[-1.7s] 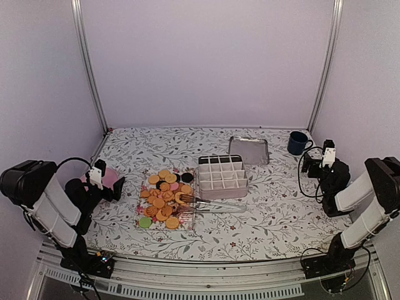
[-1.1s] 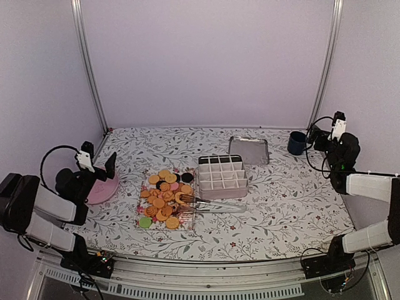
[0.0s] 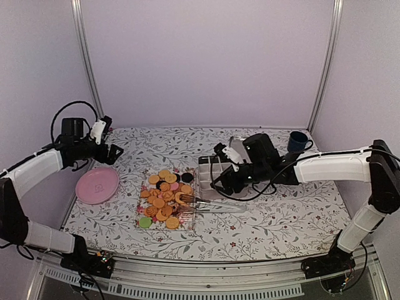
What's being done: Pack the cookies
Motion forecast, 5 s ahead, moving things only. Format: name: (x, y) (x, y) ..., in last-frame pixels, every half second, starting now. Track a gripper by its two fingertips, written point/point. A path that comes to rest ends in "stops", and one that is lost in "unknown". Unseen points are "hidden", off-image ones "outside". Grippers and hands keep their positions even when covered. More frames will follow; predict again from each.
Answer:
white-handled tongs: (211, 205) (211, 205) (211, 205) (209, 206) (207, 207) (198, 203) (180, 194) (176, 195) stops
robot's left gripper: (105, 142)/(123, 151) (114, 153)/(128, 166) (121, 157)/(133, 171) (125, 158)/(135, 172) (127, 158)/(136, 173) (138, 162)/(141, 183) (156, 182)/(152, 199) (153, 182)/(151, 197) (151, 187)/(149, 201) (152, 192)/(151, 199) (149, 200)/(149, 200)
robot's right gripper: (212, 185)/(222, 176) (211, 205)/(216, 197) (210, 203)/(213, 197) (212, 207)/(215, 202) (212, 208)/(213, 207) (210, 201)/(210, 201) (186, 189)/(186, 188) (186, 194)/(186, 193) (189, 195)/(189, 195) (185, 192)/(185, 192) (183, 191)/(184, 191)

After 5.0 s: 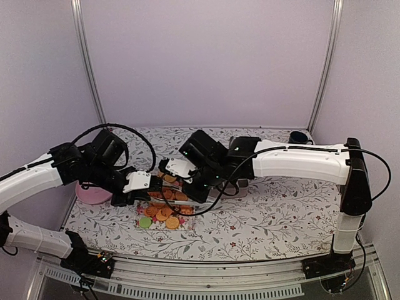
white-handled tongs: (174, 196) (178, 190) (181, 184) (185, 151) (187, 124) (188, 123) (186, 121) (184, 120) (181, 119) (183, 139) (177, 135)
robot's left gripper: (149, 199)/(149, 199) (145, 201)/(145, 201) (151, 192)/(151, 192) (156, 160)/(156, 160) (155, 144)/(155, 144) (157, 143)/(157, 143) (157, 142)/(157, 142) (156, 139)/(156, 139) (153, 137)/(153, 137) (153, 136)/(152, 138) (154, 148)/(153, 156)
robot's right gripper: (184, 191)/(184, 191) (180, 190)/(180, 189) (170, 182)/(177, 173) (210, 126)/(223, 117) (213, 127)/(217, 119) (206, 127)/(205, 119) (194, 117)/(194, 111) (189, 110)/(189, 105) (188, 111)/(188, 109) (185, 127)/(185, 126) (176, 125)/(178, 124)

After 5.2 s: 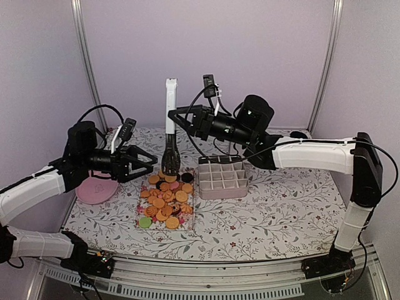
white-handled tongs: (171, 127) (164, 127) (158, 126) (155, 126) (154, 128) (157, 133) (159, 137) (163, 144) (169, 153) (168, 157) (168, 160)
robot's left gripper: (157, 160)/(153, 169) (157, 165)/(152, 171) (158, 163)/(153, 168) (158, 167)/(155, 170) (156, 169)/(156, 169) (155, 172)/(155, 172) (153, 169)/(153, 169) (154, 181)/(154, 181) (153, 186)/(153, 186) (151, 190)/(151, 190) (150, 190)/(150, 191)
robot's right gripper: (169, 114)/(171, 112) (158, 113)/(161, 110) (155, 114)/(157, 112) (152, 116)/(154, 113) (150, 116)/(153, 113) (153, 128)/(157, 119) (165, 135)/(169, 123) (161, 140)/(167, 122) (158, 155)/(163, 136) (161, 162)/(165, 148) (160, 160)/(164, 150)

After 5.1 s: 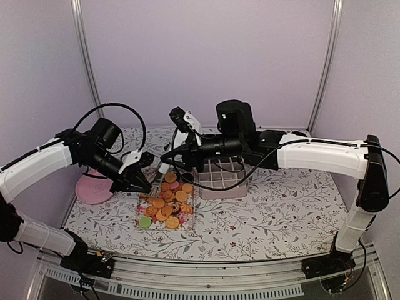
white-handled tongs: (168, 161) (171, 162) (171, 164) (171, 166) (169, 172) (169, 169) (179, 156) (201, 140) (210, 134) (210, 136) (209, 138)
orange swirl cookie: (168, 196) (168, 196) (168, 196) (168, 196) (165, 197) (164, 194) (170, 180) (191, 160) (201, 152) (201, 156) (202, 159)
robot's left gripper: (151, 188)/(150, 192) (144, 170)/(145, 190) (115, 159)/(125, 169) (110, 156)/(120, 164) (110, 155)/(120, 163) stops
robot's right gripper: (161, 160)/(164, 151) (163, 163)/(167, 156) (161, 166)/(168, 159) (159, 166)/(166, 158) (162, 174)/(168, 166) (161, 169)/(166, 164) (171, 144)/(177, 139) (206, 125)/(212, 121) (204, 130)/(210, 127) (203, 133)/(209, 129) (202, 134)/(209, 129)

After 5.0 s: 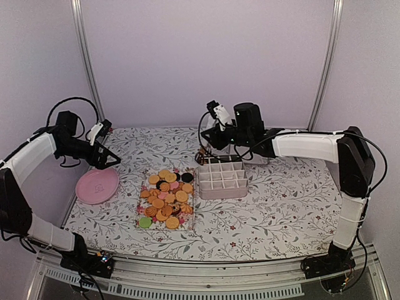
white-handled tongs: (209, 138) (192, 145) (178, 157) (173, 169) (173, 172) (173, 170) (190, 150) (212, 129) (220, 128) stops
orange flower-shaped cookie: (169, 198) (169, 198) (170, 198) (170, 198) (170, 197) (170, 195) (184, 173) (204, 151) (213, 151) (214, 154) (214, 156)
robot's right gripper: (202, 134)/(209, 129) (190, 135)/(197, 129) (163, 163)/(169, 156) (164, 171)/(171, 163) (166, 172)/(172, 166) (167, 171)/(172, 166) (173, 150)/(178, 145) (210, 122)/(216, 119) (213, 126)/(219, 122) (214, 129)/(221, 125) (214, 129)/(221, 125)

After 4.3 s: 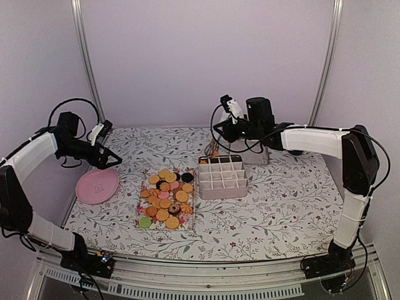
orange flower-shaped cookie: (214, 153) (214, 155) (215, 157) (215, 159) stops

